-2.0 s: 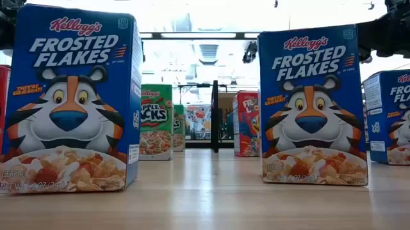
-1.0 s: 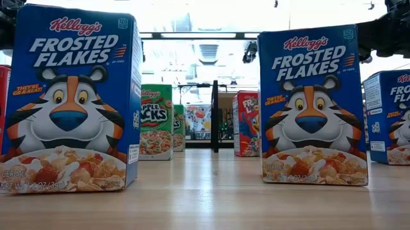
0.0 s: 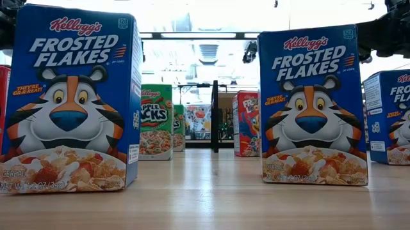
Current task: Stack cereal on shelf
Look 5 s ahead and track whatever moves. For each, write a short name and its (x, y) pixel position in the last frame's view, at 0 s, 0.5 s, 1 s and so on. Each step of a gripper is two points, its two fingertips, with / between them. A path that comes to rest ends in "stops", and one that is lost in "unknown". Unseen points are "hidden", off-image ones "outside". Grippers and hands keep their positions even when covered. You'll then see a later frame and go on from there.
robot's left gripper: (78, 32)/(78, 32) (78, 32)/(78, 32) outside outside outside outside outside outside outside outside (150, 3)/(150, 3)
robot's right gripper: (336, 40)/(336, 40) (336, 40)/(336, 40) (339, 8)/(339, 8) (331, 16)/(331, 16) (322, 19)/(322, 19) (301, 8)/(301, 8) (266, 21)/(266, 21) (253, 28)/(253, 28) (248, 41)/(248, 41) (249, 58)/(249, 58) (254, 63)/(253, 65)

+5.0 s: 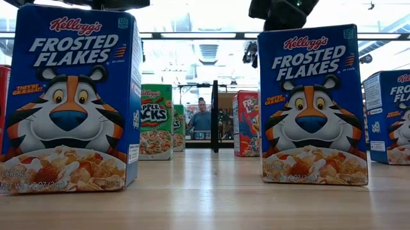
red Froot Loops cereal box: (254, 124) (254, 124) (254, 124) (254, 123) (252, 103) (247, 58) (261, 57) hidden hidden hidden hidden
robot's right gripper: (254, 63)/(253, 65) (257, 81)/(250, 85) (255, 100)/(248, 100) (253, 100)/(249, 100) (252, 80)/(250, 82) (247, 29)/(245, 35) (261, 42)/(260, 42) (270, 59)/(268, 59) (273, 66)/(272, 66) stops

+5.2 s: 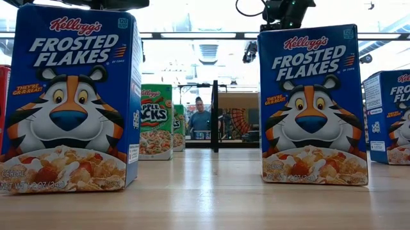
robot's right gripper: (273, 68)/(272, 69) (272, 68)/(272, 69) (271, 48)/(272, 50) (275, 47)/(276, 48) (280, 65)/(280, 65) (281, 67)/(281, 67) (283, 68)/(283, 68) (283, 68)/(283, 68) (283, 68)/(283, 68) (274, 52)/(274, 52) (276, 29)/(276, 29)

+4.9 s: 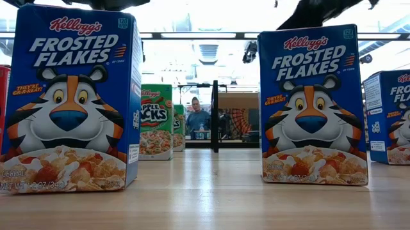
green Apple Jacks cereal box: (170, 128) (170, 128) (170, 128) (170, 128) (170, 128) (170, 128) (170, 128) (170, 127) (169, 127) (171, 98) (194, 56)
robot's left gripper: (151, 1)/(151, 1) (160, 2)/(160, 2) outside (187, 42)/(188, 42) (176, 80)/(176, 80) (174, 96)/(173, 97) (175, 109)/(173, 109) (174, 112)/(172, 113) (174, 112)/(172, 113) (176, 83)/(175, 82) (194, 38)/(194, 36)
robot's right gripper: (274, 32)/(274, 32) (292, 11)/(291, 11) outside outside outside stops

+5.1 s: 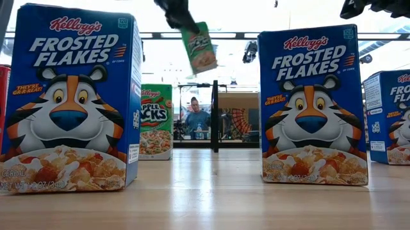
green Apple Jacks cereal box: (199, 48) (212, 55) (224, 63) (231, 71) (233, 77) stops
robot's left gripper: (200, 34)/(200, 31) (231, 32)/(233, 30) (226, 53)/(228, 52) (227, 60)/(229, 58) (228, 65)/(231, 64) (225, 58)/(228, 56) (225, 57)/(225, 54) (227, 70)/(228, 70) (225, 73)/(226, 73) (230, 71)/(230, 71) (237, 82)/(237, 82)

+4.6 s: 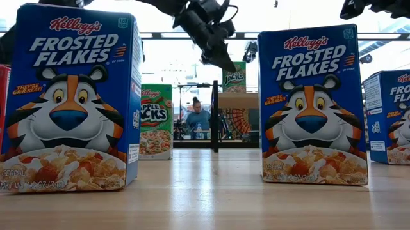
robot's left gripper: (233, 72)/(234, 72) (236, 83)/(237, 83) (240, 82)/(241, 82) (240, 82)/(241, 82) (237, 81)/(237, 81) (241, 76)/(241, 77) (236, 79)/(237, 80) (235, 84)/(236, 85) (235, 85)/(236, 86) (242, 62)/(243, 63) (223, 29)/(224, 29)
robot's right gripper: outside outside outside outside outside outside outside outside outside outside (316, 9)/(315, 9)

